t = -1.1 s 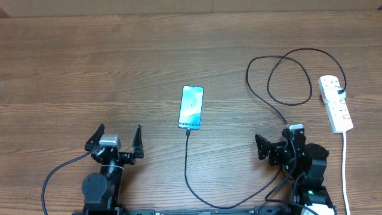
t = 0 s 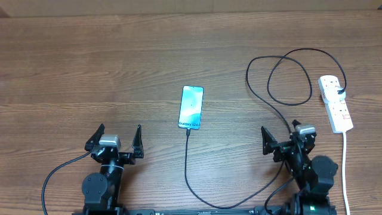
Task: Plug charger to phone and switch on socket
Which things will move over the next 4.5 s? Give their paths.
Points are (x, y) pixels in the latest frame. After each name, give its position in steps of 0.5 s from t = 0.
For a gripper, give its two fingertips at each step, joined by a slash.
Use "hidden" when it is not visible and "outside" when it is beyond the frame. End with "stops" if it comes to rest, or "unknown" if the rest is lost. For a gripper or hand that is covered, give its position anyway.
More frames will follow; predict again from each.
robot's right gripper: (264, 127)/(293, 121) (268, 124)/(298, 118) (269, 124)/(300, 117) stops

